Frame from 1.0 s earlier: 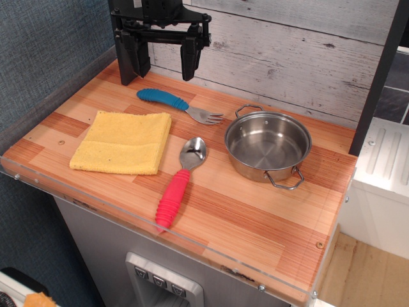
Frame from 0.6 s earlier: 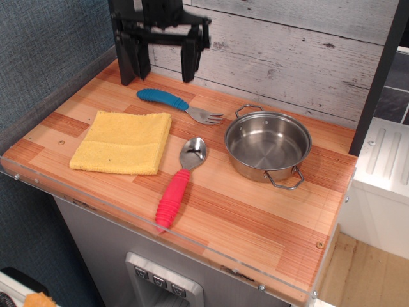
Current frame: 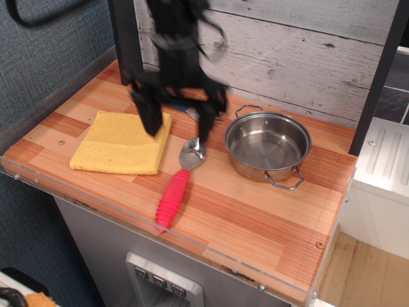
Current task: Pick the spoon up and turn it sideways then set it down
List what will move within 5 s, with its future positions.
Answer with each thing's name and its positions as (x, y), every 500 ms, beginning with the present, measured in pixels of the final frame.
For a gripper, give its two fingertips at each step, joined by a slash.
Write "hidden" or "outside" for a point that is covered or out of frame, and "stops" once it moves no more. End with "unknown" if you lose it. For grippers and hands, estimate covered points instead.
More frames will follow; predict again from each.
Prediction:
red-handled spoon: (181, 182) (181, 182) (181, 182) (182, 182) (185, 183) (181, 174) (176, 165) (199, 188) (226, 210) (242, 222) (251, 228)
black robot gripper: (153, 136)/(203, 142) (153, 168)/(201, 176) (153, 193)/(199, 203) (161, 195)/(200, 204) (169, 195)/(194, 201) (167, 190)/(193, 190) (165, 185)/(192, 179) (198, 211)/(216, 196) (231, 235)/(242, 216) (249, 246)/(258, 226) (257, 253)/(266, 232)

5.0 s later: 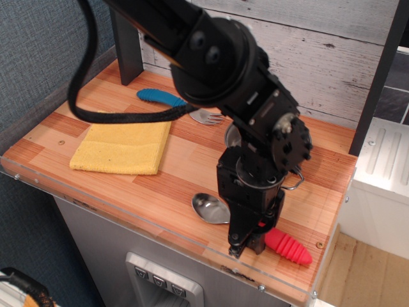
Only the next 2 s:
black robot gripper: (257, 253)/(266, 232) (237, 251)/(264, 212) (206, 204)/(243, 171) (168, 143)/(222, 130) (212, 84)/(268, 82)

